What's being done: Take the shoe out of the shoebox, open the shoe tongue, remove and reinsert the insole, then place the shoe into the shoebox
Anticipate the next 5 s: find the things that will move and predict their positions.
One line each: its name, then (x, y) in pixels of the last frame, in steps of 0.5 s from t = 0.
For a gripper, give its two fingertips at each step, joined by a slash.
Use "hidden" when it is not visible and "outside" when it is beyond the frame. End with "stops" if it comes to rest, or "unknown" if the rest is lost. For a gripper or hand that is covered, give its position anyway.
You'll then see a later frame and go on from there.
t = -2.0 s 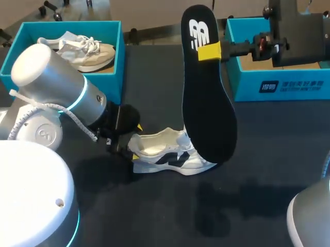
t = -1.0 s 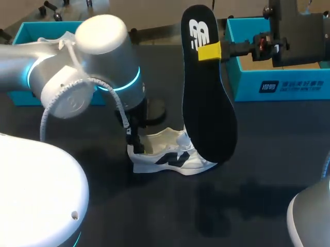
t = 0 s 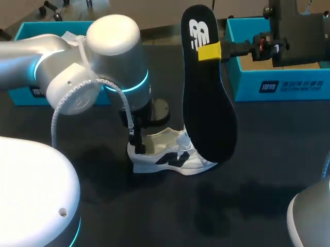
white sneaker: (174, 153) (174, 153) (174, 153) (174, 153) (173, 152) (172, 150) (171, 146) (166, 147) (170, 146) (174, 147) (174, 150)
robot's left gripper: (143, 128)/(143, 152) (150, 119)/(150, 144) (163, 120)/(164, 142) (168, 129)/(169, 148) (169, 137)/(169, 141) (166, 137)/(166, 138) (168, 133)/(167, 133) (167, 132)/(166, 133) (171, 131)/(169, 131) (183, 133)/(182, 133) (179, 136)/(178, 136)

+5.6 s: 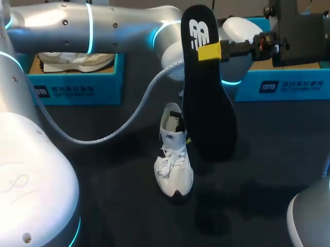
black and blue insole: (206, 89) (206, 89) (206, 89) (206, 89) (216, 78) (242, 73) (243, 69) (243, 65) (242, 62) (230, 62) (219, 60)
robot's left gripper: (183, 141)/(178, 140) (200, 127)/(175, 124) (204, 108)/(174, 108) (192, 102)/(162, 104) (196, 84)/(168, 94) (195, 65)/(171, 84) (187, 54)/(169, 79) (182, 51)/(173, 77) (179, 48)/(175, 73) (181, 49)/(180, 74) (194, 46)/(193, 72)
robot's right gripper: (198, 55)/(198, 56) (198, 55)/(198, 56) (198, 55)/(198, 56) (198, 55)/(198, 56) (211, 41)/(211, 41) (240, 35)/(240, 36) (245, 27)/(245, 28) (243, 24)/(243, 24) (243, 33)/(243, 34) (227, 39)/(227, 40) (211, 32)/(211, 33)

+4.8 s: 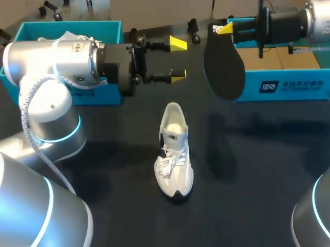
black and blue insole: (223, 62) (213, 58) (210, 58) (208, 58) (194, 57) (179, 57) (174, 60) (174, 62) stops
robot's left gripper: (187, 47)/(186, 72) (200, 51)/(199, 68) (209, 57)/(209, 67) (210, 62)/(210, 64) (194, 59)/(194, 61) (179, 59)/(179, 61) (176, 60)/(176, 62) (178, 62)/(178, 64) (174, 60)/(174, 63) (176, 58)/(176, 60) (177, 54)/(177, 56)
robot's right gripper: (217, 34)/(217, 35) (207, 31)/(207, 32) (203, 32)/(203, 33) (204, 29)/(204, 38) (211, 25)/(214, 53) (224, 40)/(227, 66) (236, 45)/(238, 70) stops

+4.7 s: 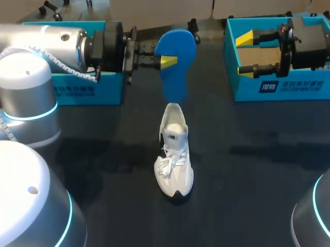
black and blue insole: (175, 62) (176, 65) (177, 74) (179, 80) (183, 80) (185, 79) (188, 80) stops
robot's left gripper: (177, 56)/(177, 58) (177, 55)/(177, 56) (179, 59)/(179, 59) (181, 60)/(182, 59) (185, 59)/(185, 57) (188, 59)/(188, 56) (191, 58)/(191, 56) (191, 57)/(191, 55) (191, 56)/(191, 54) stops
robot's right gripper: (236, 45)/(238, 70) (236, 45)/(238, 70) (236, 45)/(238, 70) (236, 45)/(238, 70) (224, 37)/(234, 63) (212, 23)/(231, 49) (202, 18)/(228, 42) (191, 21)/(224, 39) (184, 27)/(221, 39) (175, 35)/(213, 41) (172, 36)/(210, 40)

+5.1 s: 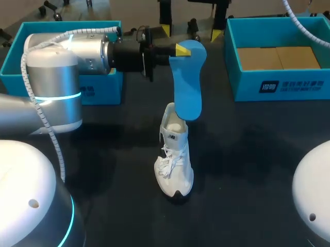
robot's right gripper: (171, 36)/(209, 40) (172, 36)/(210, 40) (172, 36)/(210, 40) (180, 44)/(218, 51) (198, 54)/(236, 62) (208, 58)/(243, 70) (213, 52)/(243, 68) (216, 54)/(239, 75) (223, 56)/(238, 79) (230, 58)/(236, 82) (231, 53)/(235, 77)

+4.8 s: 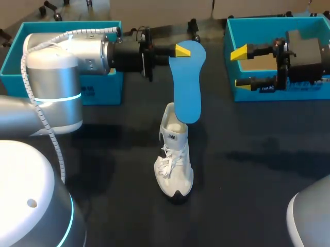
black and blue insole: (187, 80) (187, 80) (186, 74) (185, 54) (187, 44) (184, 43) (184, 41) (183, 42) (179, 48) (180, 46) (180, 43)
robot's left gripper: (190, 56)/(190, 54) (190, 56)/(190, 54) (188, 50)/(188, 48) (187, 35)/(186, 34) (187, 33)/(187, 33) (185, 39)/(185, 40) (185, 40)/(185, 42) (183, 41)/(183, 43) (179, 53)/(178, 55) stops
robot's right gripper: (231, 58)/(236, 82) (230, 48)/(233, 72) stops

